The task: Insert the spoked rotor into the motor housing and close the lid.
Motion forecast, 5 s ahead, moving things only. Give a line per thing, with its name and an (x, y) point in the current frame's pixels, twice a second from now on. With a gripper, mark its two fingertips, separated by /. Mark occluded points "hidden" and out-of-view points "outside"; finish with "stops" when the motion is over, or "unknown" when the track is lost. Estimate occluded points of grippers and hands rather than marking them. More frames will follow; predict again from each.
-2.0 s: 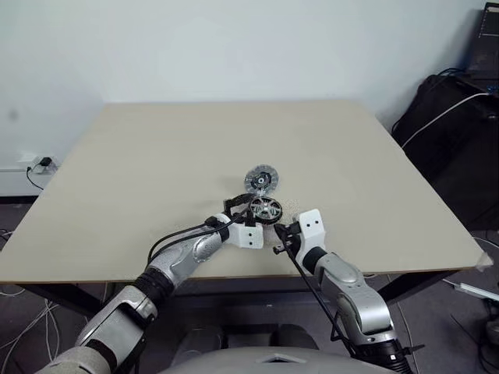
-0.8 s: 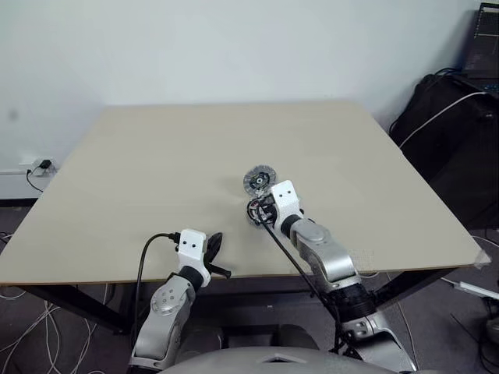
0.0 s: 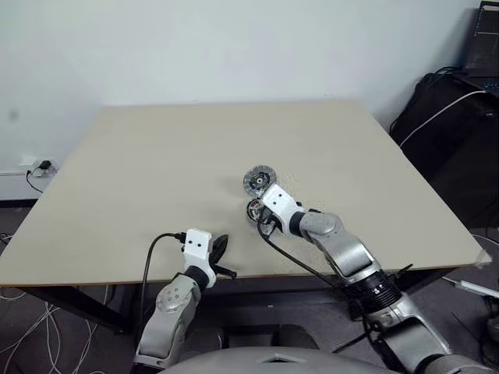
spoked rotor: (263, 210) (263, 210) (264, 210) (272, 218) (278, 227) (282, 225) (285, 223) hidden (190, 232) stops
grey motor housing: (263, 214) (263, 214) (264, 214) (272, 221) (278, 230) (283, 228) (284, 226) (258, 227) (192, 235) stops
round grey housing lid: (260, 181) (260, 180) (260, 180) (277, 190) (295, 203) (303, 204) (308, 204) (276, 202) (199, 206) (211, 212) (212, 213)
left gripper: (228, 235)/(226, 238) (227, 235)/(225, 238) (226, 235)/(225, 238) (228, 235)/(226, 238) (230, 237)/(228, 240) (228, 240)/(227, 243) (227, 244)/(226, 247) stops
right gripper: (261, 227)/(270, 201) (261, 227)/(268, 201) (260, 228)/(267, 201) (265, 231)/(275, 208) (264, 238)/(276, 214) (264, 230)/(269, 215) (261, 223)/(260, 216) (242, 224)/(242, 219) (217, 227)/(221, 222) (228, 232)/(234, 225) (250, 234)/(255, 219)

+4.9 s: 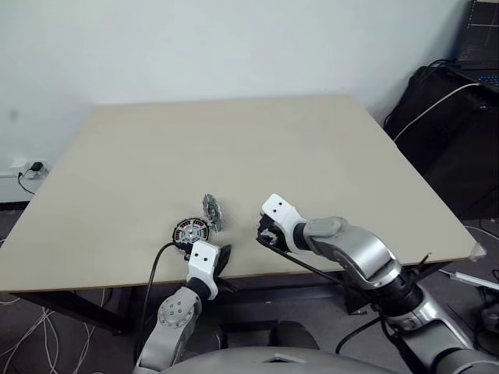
spoked rotor: (191, 233) (191, 233) (193, 232) (193, 232) (193, 230) (196, 227) (203, 226) (227, 221) (238, 223) stops
grey motor housing: (191, 236) (191, 236) (193, 235) (193, 235) (193, 233) (196, 230) (203, 229) (226, 224) (237, 226) stops
round grey housing lid: (212, 213) (213, 213) (216, 212) (215, 211) (215, 213) (220, 216) (228, 216) (250, 212) (263, 213) stops
left gripper: (231, 245)/(229, 248) (222, 252)/(221, 256) (215, 257)/(214, 260) (216, 259)/(214, 262) (219, 259)/(217, 262) (220, 258)/(218, 261) (221, 256)/(219, 259) (226, 252)/(225, 256) stops
right gripper: (260, 234)/(264, 221) (212, 234)/(221, 213) (211, 250)/(217, 220) (204, 251)/(207, 222) (199, 249)/(203, 221) (202, 246)/(205, 219) (209, 245)/(212, 218) (231, 241)/(234, 213) (242, 242)/(245, 215) (238, 242)/(242, 216) (242, 228)/(248, 200)

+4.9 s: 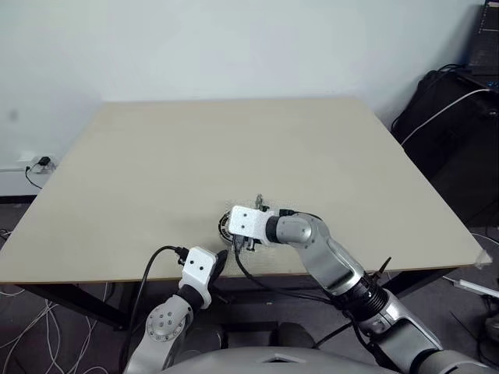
round grey housing lid: (260, 213) (261, 213) (259, 213) (247, 215) (235, 217) (235, 221) (235, 220) (235, 221) (237, 223) stops
left gripper: (228, 250)/(226, 253) (226, 249)/(225, 252) (218, 249)/(216, 252) (215, 252)/(213, 255) (212, 254)/(211, 257) stops
right gripper: (237, 240)/(243, 212) (260, 181)/(268, 152) (277, 236)/(291, 214) (255, 236)/(269, 216) (233, 237)/(248, 217) (226, 235)/(245, 216) (219, 231)/(242, 213) (225, 224)/(243, 213) (226, 226)/(244, 215) (226, 230)/(241, 217) (225, 231)/(237, 217)

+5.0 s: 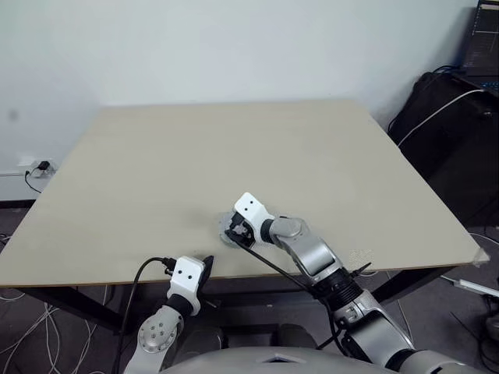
left gripper: (213, 256)/(212, 259) (214, 255)/(213, 258) (214, 254)/(213, 257) (213, 254)/(212, 257) (204, 228)/(203, 231) (207, 208)/(206, 211) (229, 216)/(228, 219) (233, 216)/(232, 219) stops
right gripper: (225, 231)/(237, 217) (227, 231)/(235, 216) (226, 230)/(233, 214) (228, 231)/(234, 215) (228, 231)/(235, 216) (228, 231)/(234, 216) (228, 231)/(234, 216) (230, 233)/(236, 216) (237, 239)/(248, 221) (250, 246)/(269, 232) (250, 237)/(259, 236)

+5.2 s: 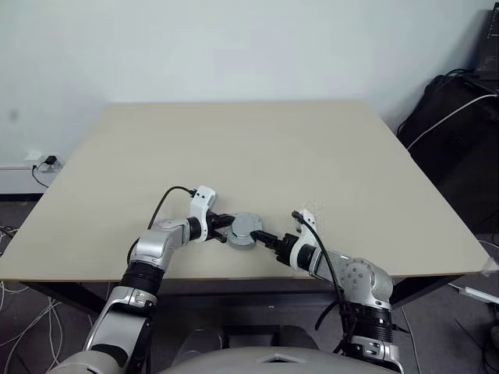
grey motor housing: (245, 232) (243, 231) (238, 231) (238, 230) (235, 229) (235, 230) (234, 230) (232, 230) (232, 222) (232, 214) (226, 212)
round grey housing lid: (245, 228) (243, 227) (238, 226) (238, 226) (235, 225) (234, 225) (233, 226) (231, 225) (231, 217) (231, 208) (225, 206)
left gripper: (235, 217)/(234, 221) (234, 217)/(232, 221) (229, 217)/(228, 220) (228, 217)/(227, 220) (225, 217)/(224, 221) (225, 218)/(223, 221) (221, 213)/(220, 216) (200, 179)/(200, 183) (198, 198)/(198, 203) (196, 216)/(196, 223) (198, 221)/(197, 234)
right gripper: (250, 234)/(255, 237) (249, 228)/(258, 238) (240, 221)/(255, 237) (235, 224)/(251, 241) (239, 225)/(249, 238) (238, 226)/(248, 238) (236, 228)/(246, 240) (236, 227)/(246, 238) (237, 220)/(246, 232) (238, 212)/(246, 226) (234, 211)/(241, 225)

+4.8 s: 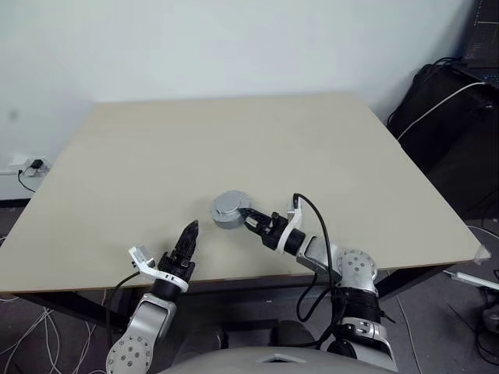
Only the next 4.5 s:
grey motor housing: (231, 211) (219, 213) (211, 223) (208, 229) (209, 230) (203, 231) (181, 218) (174, 201) (176, 195) (169, 203)
round grey housing lid: (230, 205) (218, 207) (211, 217) (208, 223) (209, 225) (203, 227) (181, 215) (173, 198) (175, 192) (169, 200)
left gripper: (197, 221)/(196, 231) (198, 221)/(200, 237) (203, 219)/(203, 237) (204, 220)/(204, 238) (204, 222)/(203, 238) (196, 223)/(196, 237) (174, 210)/(175, 223) (167, 192)/(168, 204) (172, 184)/(172, 197) (169, 205)/(170, 214)
right gripper: (238, 210)/(245, 224) (228, 212)/(235, 226) (221, 221)/(230, 235) (218, 226)/(228, 240) (218, 227)/(229, 240) (226, 229)/(235, 239) (239, 230)/(262, 224) (240, 225)/(267, 211) (240, 226)/(267, 213) (240, 229)/(267, 217)

